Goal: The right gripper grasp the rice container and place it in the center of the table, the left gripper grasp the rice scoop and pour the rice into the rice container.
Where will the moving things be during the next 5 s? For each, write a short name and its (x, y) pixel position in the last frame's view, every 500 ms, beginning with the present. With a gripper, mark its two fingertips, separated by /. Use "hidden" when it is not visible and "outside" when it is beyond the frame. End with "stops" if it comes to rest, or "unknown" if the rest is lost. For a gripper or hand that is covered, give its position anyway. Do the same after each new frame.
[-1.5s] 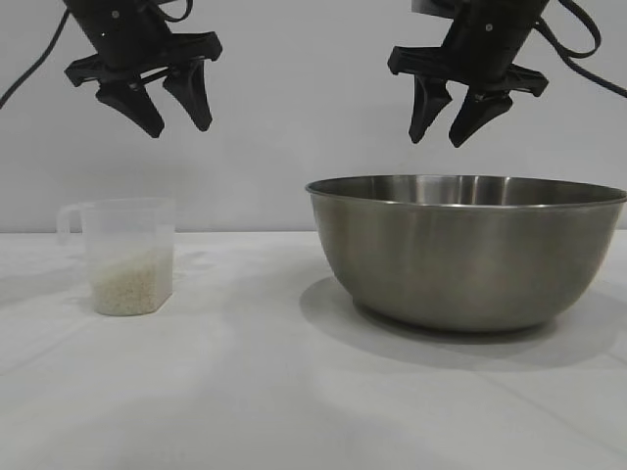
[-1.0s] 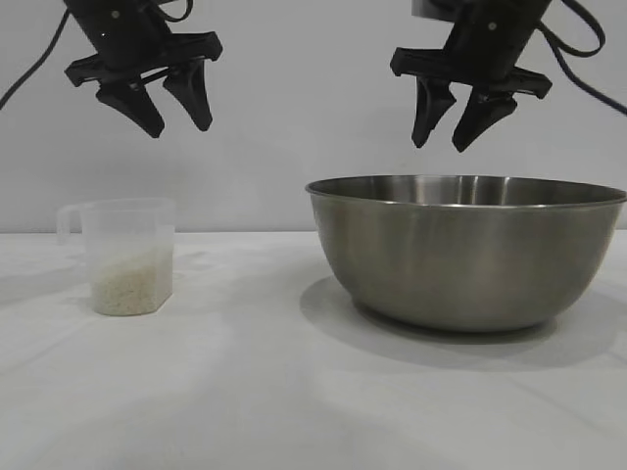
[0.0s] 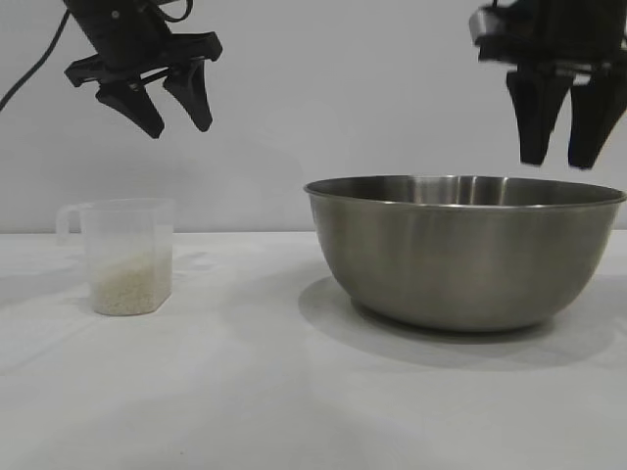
large stainless steel bowl: (465, 247) (421, 249) (378, 251) (360, 254) stops
left gripper: (158, 134)/(206, 128) (158, 134)/(206, 128) (158, 134)/(206, 128) (159, 133)/(207, 127) (159, 133)/(207, 127) (159, 134)/(207, 127) (158, 135)/(206, 128) (158, 72)/(197, 66) (133, 31)/(171, 25) (76, 55)/(116, 46) (46, 128)/(40, 58)
right gripper: (532, 163)/(581, 166) (510, 185)/(543, 187) (488, 208)/(504, 208) (468, 199)/(504, 200) (480, 108)/(540, 116) outside outside outside outside outside outside

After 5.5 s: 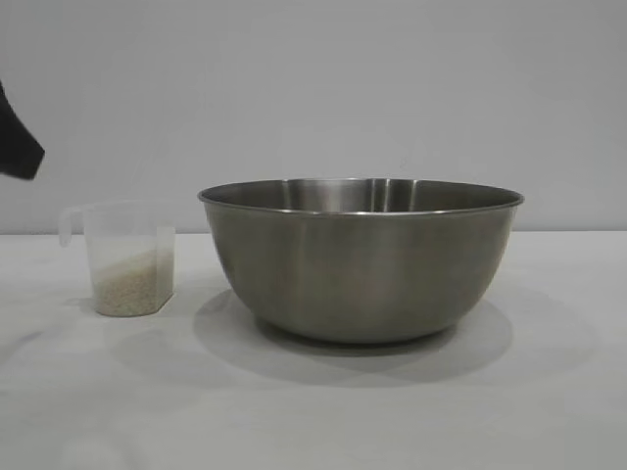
clear plastic rice scoop: (126, 255) (126, 255) (126, 255) (126, 255) (126, 255) (130, 255) (136, 255) (123, 252) (160, 199) (225, 123) (265, 88)
left gripper: (38, 166)/(20, 149) (33, 222)/(28, 191) (35, 293)/(31, 266) (74, 268)/(46, 232) (98, 255)/(65, 225) (107, 247)/(73, 219) (122, 231)/(86, 208) (124, 224)/(97, 214) (160, 155)/(142, 144) (213, 80)/(205, 63) (275, 33)/(285, 18)

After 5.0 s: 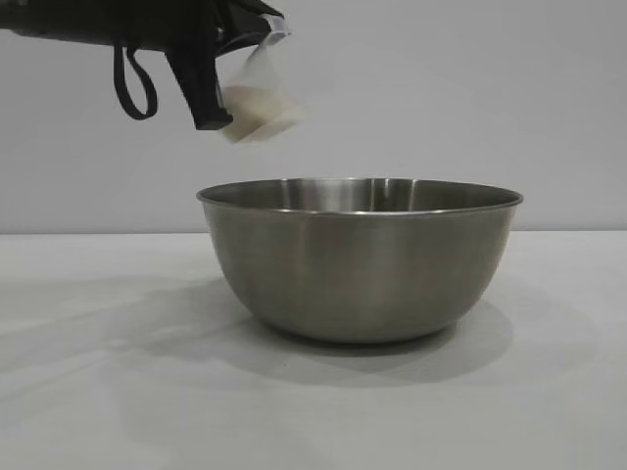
clear plastic rice scoop: (264, 87) (286, 102) (301, 109) (302, 113) (322, 105) (311, 112) (312, 53) (219, 53) (110, 185) (95, 247) (111, 255)
left gripper: (271, 31)/(282, 17) (315, 51)/(316, 37) (338, 55)/(341, 41) (346, 64)/(351, 50) (363, 53)/(370, 38) (356, 64)/(364, 49) (298, 34)/(305, 18) (220, 35)/(203, 25) (111, 158)/(90, 151) (93, 220)/(68, 209) (71, 251)/(35, 221)

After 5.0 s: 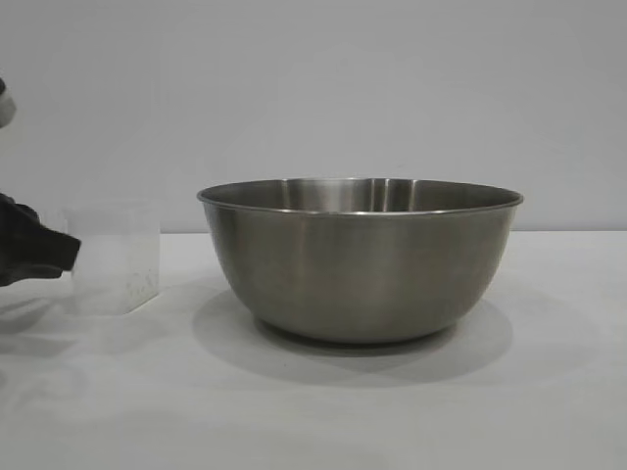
left gripper: (75, 255)/(37, 220) (25, 206)/(7, 231) outside outside outside outside outside outside outside outside outside

